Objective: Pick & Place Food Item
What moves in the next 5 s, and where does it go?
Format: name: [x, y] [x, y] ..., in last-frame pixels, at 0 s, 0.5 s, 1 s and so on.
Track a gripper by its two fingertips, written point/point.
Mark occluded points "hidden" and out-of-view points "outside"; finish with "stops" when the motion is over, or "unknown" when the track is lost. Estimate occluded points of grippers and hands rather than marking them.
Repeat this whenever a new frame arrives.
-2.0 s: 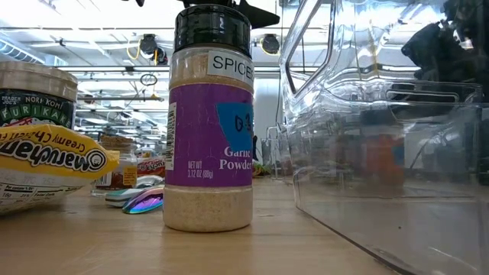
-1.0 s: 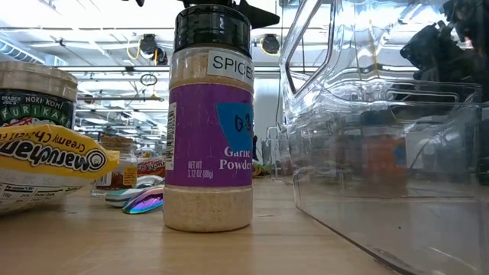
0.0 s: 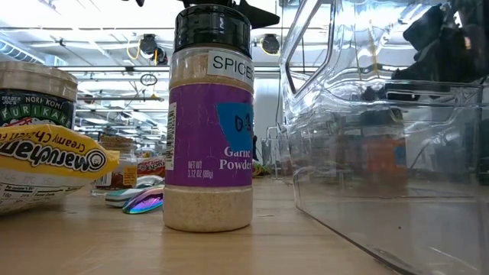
garlic powder bottle with purple label: [209, 119] [209, 119] [209, 119] [210, 119] [213, 120] [215, 121] [227, 91] [244, 40] [253, 14] [265, 2] [265, 2]
robot's left gripper: [278, 18]/outside [277, 17]/outside outside [230, 28]/outside [244, 72]/[189, 11] [246, 83]/[198, 44] [231, 68]/[208, 46] [239, 17]/outside outside outside outside
robot's right gripper: [378, 87]/[362, 98] [397, 38]/[368, 63] [417, 8]/[377, 39] [417, 7]/[377, 39] [417, 9]/[377, 41] [417, 10]/[377, 42] [417, 12]/[377, 43] [385, 16]/[358, 46] [347, 16]/[325, 44] outside/[273, 16] outside/[255, 2]

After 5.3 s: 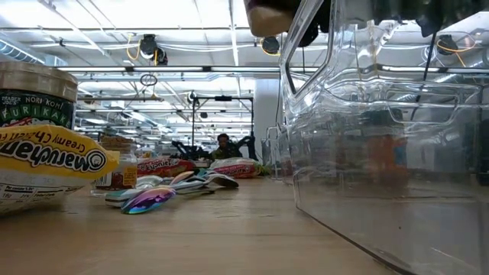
garlic powder bottle with purple label: [265, 2] [268, 1] [273, 0] [276, 0] [275, 0] [274, 0] [270, 8] [268, 14] [266, 16] [294, 15] [334, 64]
robot's left gripper: outside outside outside outside outside outside outside [302, 6]/outside [300, 10]/outside [266, 5]/outside [259, 10]/outside
robot's right gripper: outside/[256, 3] outside/[260, 2] outside outside outside/[261, 0] outside/[271, 10] outside outside outside outside [334, 59]/[328, 68]

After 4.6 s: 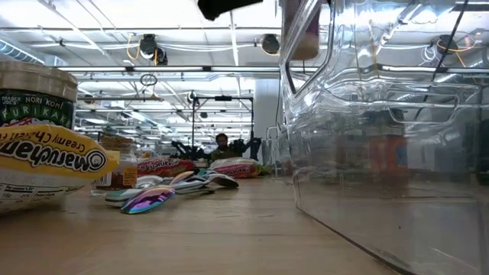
garlic powder bottle with purple label: [301, 15] [342, 76] [350, 135] [348, 144] stops
robot's left gripper: outside [258, 16]/outside [259, 15]/outside [258, 16]/outside [258, 17]/outside [245, 21]/outside [150, 79]/[131, 52] [143, 138]/[116, 136] [141, 152]/[123, 150] [156, 143]/[147, 136] [192, 123]/[187, 110]
robot's right gripper: outside [333, 73]/[328, 80] [341, 109]/[337, 114] [344, 109]/[335, 117] [342, 85]/[330, 98] outside/[313, 13] outside/[317, 24] stops

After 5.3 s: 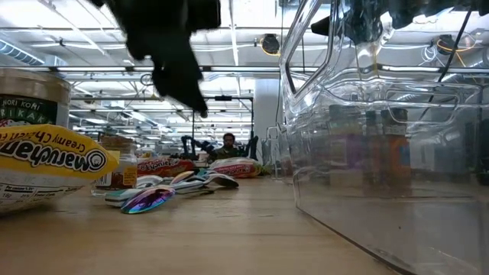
furikake jar with tan lid: [26, 135] [26, 135] [42, 138] [69, 141] [83, 143] [109, 102] [186, 5] [260, 20] [279, 31] [278, 34] [293, 26]
robot's left gripper: [207, 107]/[201, 76] [140, 21]/outside [50, 122]/[15, 98] [72, 149]/[52, 137] [104, 156]/[92, 160] [121, 133]/[115, 125] [197, 8]/outside [272, 52]/[280, 45] [284, 60]/[291, 50] [284, 61]/[291, 51] [283, 61]/[293, 47]
robot's right gripper: [338, 0]/[317, 27] [345, 10]/[322, 35] [343, 1]/[320, 29] [343, 1]/[320, 29] [343, 1]/[320, 29] [343, 1]/[320, 29] outside/[319, 23] outside outside outside/[272, 21] outside/[271, 14]

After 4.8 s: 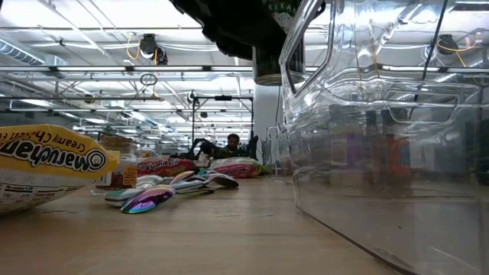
furikake jar with tan lid: [279, 31] [315, 19] [359, 56] [405, 104] [423, 130] [432, 138] [435, 138] stops
robot's left gripper: [284, 61]/[291, 51] [267, 30]/[272, 4] [249, 27]/outside [246, 35]/[250, 9] [246, 35]/[249, 8] [246, 36]/[249, 10] [245, 37]/[249, 10] [244, 38]/[249, 4] [174, 91]/[173, 68] [135, 132]/[118, 126] [135, 155]/[116, 158]
robot's right gripper: outside/[270, 13] outside/[298, 3] [397, 12]/[372, 36] [408, 66]/[383, 80] [425, 98]/[397, 108] [427, 101]/[393, 115] [434, 89]/[397, 106] outside outside outside outside

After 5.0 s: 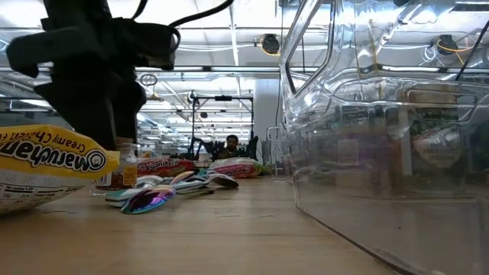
small glass jar with cork lid: [115, 166] [162, 106] [209, 45] [229, 20] [232, 18] [259, 8] [290, 0] [287, 0] [287, 0] [279, 4] [276, 17]
robot's left gripper: [135, 155]/[116, 158] [140, 135]/[130, 133] [227, 21]/[225, 7] [231, 16]/[230, 2] [235, 15]/[234, 0] outside outside outside outside [284, 1]/outside [281, 20]/[288, 2]
robot's right gripper: outside outside outside/[308, 1] [247, 16]/[246, 40] [241, 13]/[239, 30] [265, 6]/[263, 20] outside/[293, 1] outside outside outside/[303, 5] outside/[283, 3]

